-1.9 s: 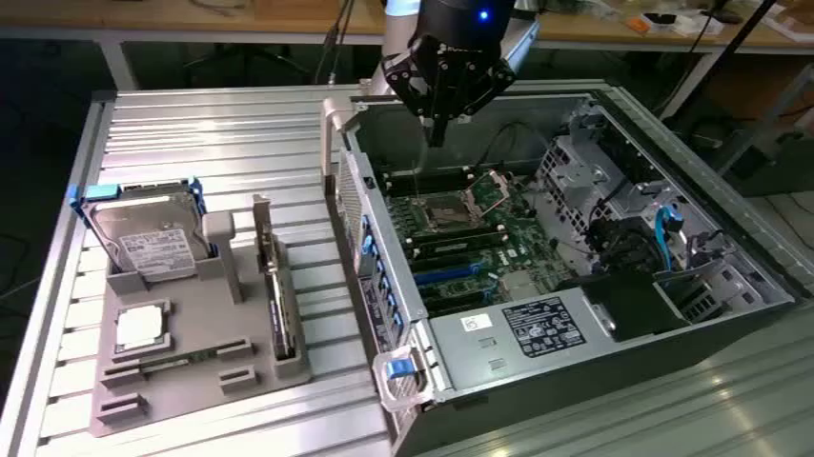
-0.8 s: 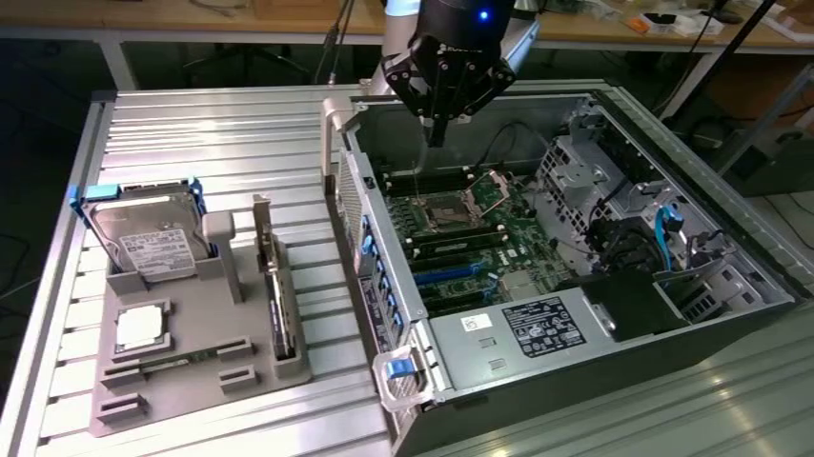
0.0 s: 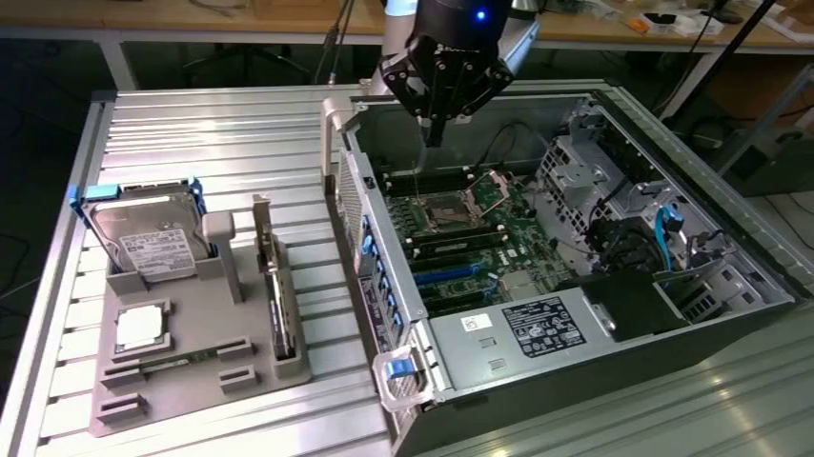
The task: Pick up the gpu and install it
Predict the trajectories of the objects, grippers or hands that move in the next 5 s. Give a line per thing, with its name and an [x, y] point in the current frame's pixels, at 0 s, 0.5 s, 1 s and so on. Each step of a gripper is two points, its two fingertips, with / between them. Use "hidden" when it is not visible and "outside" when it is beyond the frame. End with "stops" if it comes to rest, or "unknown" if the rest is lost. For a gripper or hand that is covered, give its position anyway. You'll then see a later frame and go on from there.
black two-finger gripper: [430, 145]/[436, 145] [426, 145]/[432, 145] [423, 146]/[429, 146] [417, 146]/[424, 146] [411, 147]/[418, 147] [405, 147]/[411, 147] [398, 148]/[404, 148] [392, 148]/[398, 148] [388, 149]/[395, 149] stops

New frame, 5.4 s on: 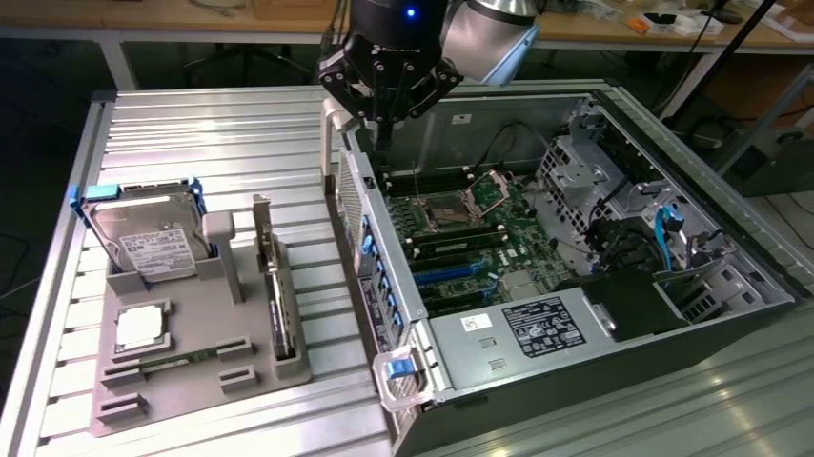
black two-finger gripper: [380, 150]/[387, 150] [378, 150]/[384, 150] [372, 150]/[378, 150] [366, 150]/[373, 150] [362, 151]/[369, 151] [362, 151]/[368, 151] [357, 151]/[364, 151] [351, 151]/[357, 151] stops

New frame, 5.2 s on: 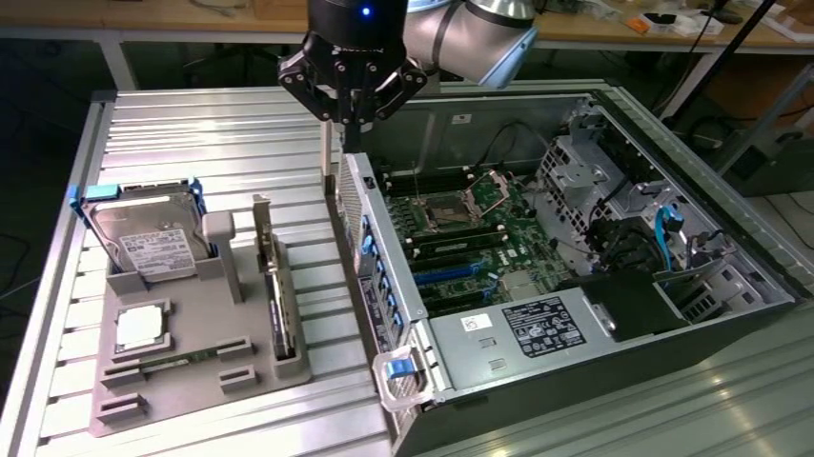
black two-finger gripper: [347, 152]/[354, 152] [344, 152]/[350, 152] [338, 152]/[346, 152] [338, 152]/[345, 152] [336, 153]/[344, 153] [333, 153]/[340, 153] [329, 154]/[337, 154] [326, 154]/[333, 154] [321, 154]/[329, 154] [316, 155]/[324, 155] [312, 155]/[320, 155]

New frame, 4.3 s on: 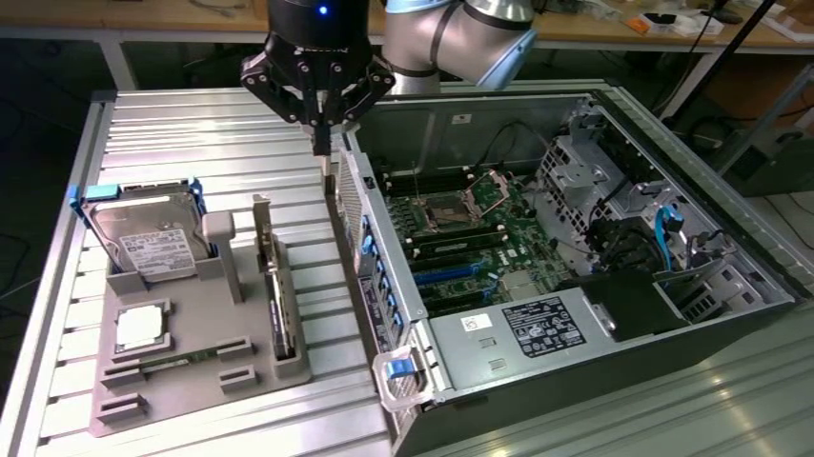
black two-finger gripper: [318, 155]/[326, 155] [314, 155]/[322, 155] [309, 155]/[317, 155] [305, 156]/[312, 156] [299, 156]/[307, 156] [294, 156]/[301, 156] [289, 157]/[296, 157] [284, 157]/[291, 157] [280, 157]/[288, 157] [275, 158]/[283, 158] [270, 159]/[277, 159]

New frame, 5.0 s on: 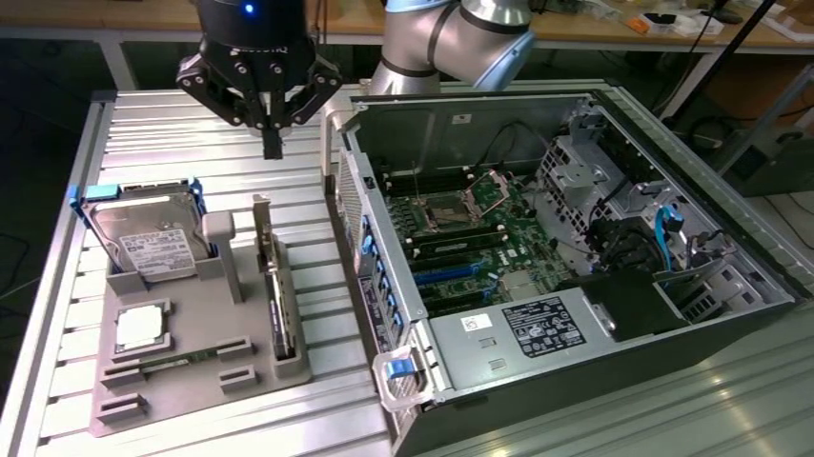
black two-finger gripper: [270, 159]/[277, 159] [265, 159]/[272, 159] [260, 159]/[267, 159] [254, 159]/[262, 159] [249, 160]/[257, 160] [247, 160]/[255, 160] [246, 160]/[254, 160] [245, 160]/[252, 160] [244, 160]/[251, 160] [240, 160]/[253, 160] [233, 160]/[261, 159]

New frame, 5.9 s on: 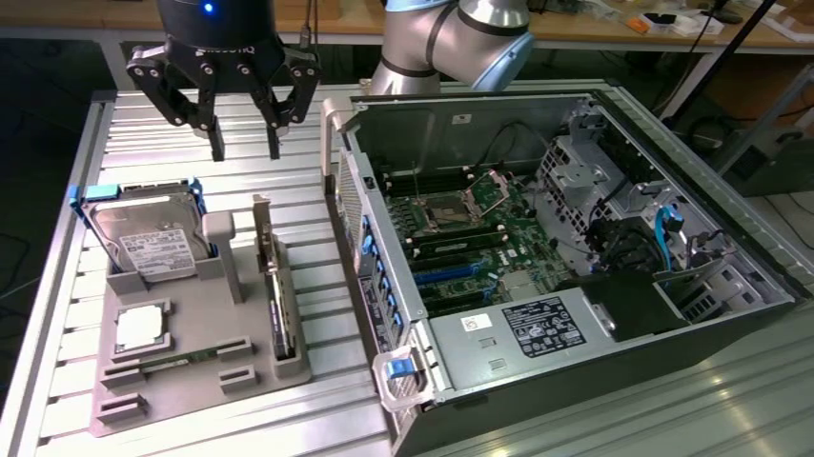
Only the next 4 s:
black two-finger gripper: [220, 160]/[273, 157] [220, 160]/[273, 157] [220, 160]/[273, 157] [220, 163]/[274, 161] [220, 169]/[275, 166] [221, 175]/[276, 173] [221, 182]/[277, 179] stops

